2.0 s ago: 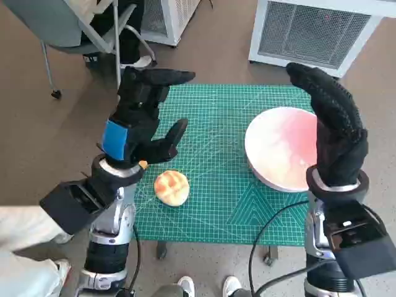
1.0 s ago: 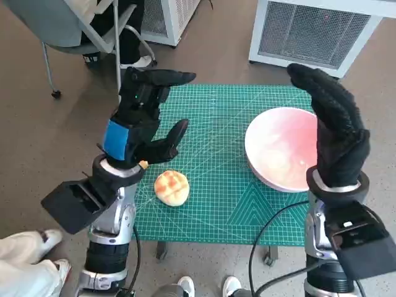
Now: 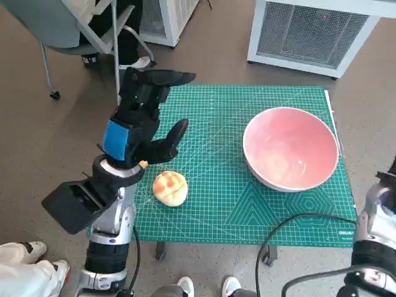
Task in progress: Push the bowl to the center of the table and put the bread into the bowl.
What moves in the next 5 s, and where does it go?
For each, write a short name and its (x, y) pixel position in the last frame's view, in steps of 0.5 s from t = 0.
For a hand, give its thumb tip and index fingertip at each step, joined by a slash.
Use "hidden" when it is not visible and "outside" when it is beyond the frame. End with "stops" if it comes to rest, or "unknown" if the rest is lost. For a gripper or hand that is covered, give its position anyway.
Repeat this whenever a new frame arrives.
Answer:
pink bowl: (292, 150) (292, 150) (292, 150) (285, 145) (268, 144) (249, 144) (237, 144) stops
hand on the left: (186, 121)/(194, 76) (184, 121)/(192, 76) (183, 121)/(190, 75) (177, 123)/(183, 76) (167, 127)/(170, 79) (157, 130)/(156, 83) (144, 133)/(141, 86) (127, 135)/(125, 87) (118, 140)/(118, 96) (122, 152)/(125, 114) (126, 163)/(132, 132)
hand on the right: outside (395, 135)/(394, 124) (392, 133)/(369, 125) (367, 122)/(342, 117) (344, 114)/(319, 110) (323, 106)/(299, 104) (315, 95)/(286, 88) (328, 77)/(285, 58) (332, 72)/(280, 44) (324, 86)/(268, 55) (316, 100)/(256, 67)

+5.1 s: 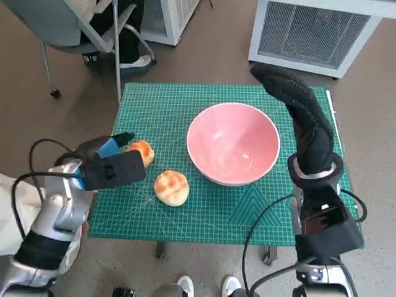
oblong bread roll: (131, 162) (134, 158) (135, 153) (137, 143) (143, 104) (179, 97) (209, 116) (226, 131) (241, 143) (244, 145) (244, 145)
hand on the left: (127, 166)/(133, 135) (134, 167)/(138, 133) (137, 162)/(141, 130) (141, 153)/(147, 123) (147, 123)/(151, 83) (181, 118)/(190, 74) (207, 134)/(225, 97) (209, 142)/(232, 104) (202, 144)/(230, 99) (176, 154)/(202, 107) (161, 176)/(186, 135)
hand on the right: (314, 103)/(254, 69) (310, 105)/(252, 73) (310, 105)/(253, 74) (311, 105)/(255, 74) (313, 106)/(256, 74) (314, 107)/(257, 75) (317, 109)/(260, 77) (321, 111)/(265, 79) (325, 113)/(272, 80) stops

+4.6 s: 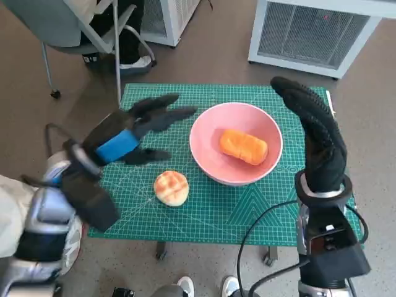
round bread bun: (171, 188) (171, 188) (172, 187) (172, 185) (173, 182) (167, 185) (157, 160) (189, 143) (217, 141) (220, 153) (219, 157)
hand on the left: (170, 156)/(196, 110) (159, 182)/(184, 142) (159, 193)/(183, 159) (166, 195)/(189, 165) (173, 196)/(194, 171) (169, 200)/(189, 180) (157, 175)/(181, 152) (187, 157)/(216, 134) (215, 154)/(248, 128) (222, 158)/(257, 124) (224, 141)/(250, 94)
hand on the right: (327, 114)/(273, 81) (326, 114)/(273, 81) (326, 115)/(272, 81) (327, 115)/(272, 82) (327, 115)/(271, 83) (328, 115)/(271, 82) (327, 115)/(272, 82) (326, 114)/(271, 83) (327, 114)/(272, 82) (335, 115)/(280, 81) (346, 111)/(291, 76)

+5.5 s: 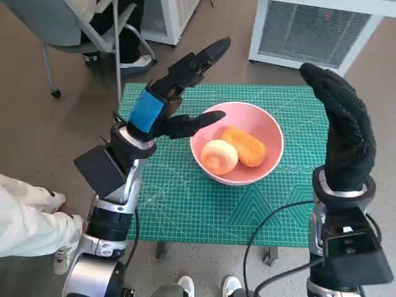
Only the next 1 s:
hand on the left: (223, 114)/(229, 41) (215, 113)/(221, 47) (207, 113)/(214, 52)
hand on the right: (358, 103)/(303, 67) (361, 94)/(303, 58) (364, 86)/(303, 48)

